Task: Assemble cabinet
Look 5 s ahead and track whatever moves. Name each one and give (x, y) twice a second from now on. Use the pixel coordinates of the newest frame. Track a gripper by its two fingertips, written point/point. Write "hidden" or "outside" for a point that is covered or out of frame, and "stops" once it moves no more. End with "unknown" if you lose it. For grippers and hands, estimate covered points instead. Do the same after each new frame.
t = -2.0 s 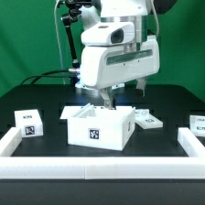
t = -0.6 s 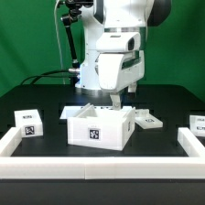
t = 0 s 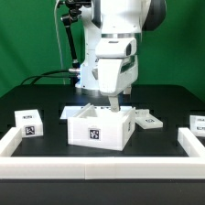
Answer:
white cabinet body: (101, 126) (101, 126) (101, 126) (102, 127) (104, 130) (109, 133) (121, 137) (139, 141) (158, 144) (161, 145) (160, 145)
gripper: (116, 111)/(125, 102) (117, 118)/(125, 108) (117, 124)/(124, 115) (120, 120)/(122, 118) (121, 120)/(121, 119) (125, 125)/(125, 125) (127, 127)/(128, 126) (144, 131)/(144, 130) (165, 135)/(165, 134) (164, 129)/(163, 126) (164, 106)/(167, 101)

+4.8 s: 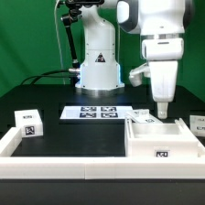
white cabinet door panel: (201, 126) (201, 126) (201, 126) (201, 126) (201, 126) (201, 127) (201, 127) (190, 122) (172, 113) (167, 114) (164, 114)
gripper: (163, 115)/(162, 109) (182, 107)/(185, 101) (193, 117)/(197, 108) (199, 121)/(199, 112) (202, 125)/(202, 115) (201, 127)/(201, 120) (201, 124)/(201, 123) (191, 117)/(191, 116) (170, 110)/(170, 109) (166, 111)/(165, 110) (162, 111)/(162, 110)

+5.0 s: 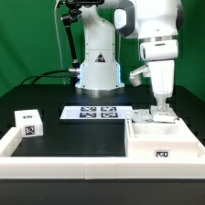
white cabinet door panel: (164, 114) (164, 114) (165, 115) (166, 118) (167, 121) (168, 124) (169, 129) (170, 131) stops
gripper: (162, 111)/(162, 110) (164, 111)/(164, 110) (164, 112)/(164, 112) (164, 115)/(164, 114) (165, 119)/(165, 118) (166, 119)/(165, 118) (168, 127)/(168, 126) (168, 127)/(168, 126) (166, 116)/(164, 107) (163, 104)/(160, 94) (161, 106)/(155, 96)

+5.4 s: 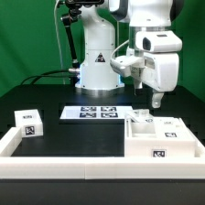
white cabinet door panel: (146, 119) (146, 119) (146, 119) (146, 119) (145, 119) (143, 116) (137, 108) (132, 104) (134, 104) (135, 105) (136, 105)
gripper: (154, 106)/(140, 97) (152, 107)/(137, 98) (151, 113)/(137, 102) (153, 121)/(139, 110) (146, 118)/(142, 114) (143, 117)/(142, 116) (134, 102)/(133, 101) (131, 101)/(131, 100) (133, 99)/(133, 98) (135, 101)/(135, 100) (134, 101)/(134, 100)

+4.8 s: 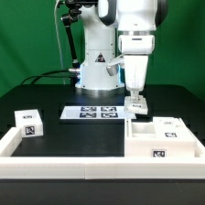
white cabinet door panel: (169, 131) (169, 131) (169, 131) (170, 131) (171, 131) (172, 132) (173, 132) stops
white cabinet door panel: (136, 105) (136, 106) (137, 110) (137, 112) (138, 114) (138, 116) (138, 117) (142, 123) (144, 125) (145, 127) (148, 132)
gripper: (135, 102)/(135, 101) (134, 101)/(134, 101) (135, 106)/(135, 105) (136, 108)/(136, 107) (135, 111)/(135, 110) (134, 114)/(133, 113) (133, 114)/(132, 113) (139, 120)/(139, 119) (139, 121)/(138, 120) (142, 123)/(142, 122) (144, 129)/(144, 128)

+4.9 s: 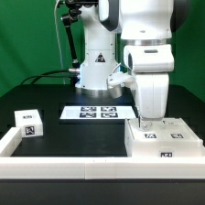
gripper: (144, 129)/(144, 128) (141, 128)/(140, 126) (133, 115)/(128, 108) (146, 104)/(151, 102) (139, 104)/(149, 102) (129, 105)/(155, 102) (128, 107)/(162, 103) (132, 121)/(166, 117) (133, 129)/(167, 124) (129, 135)/(164, 131) (129, 140)/(165, 136)

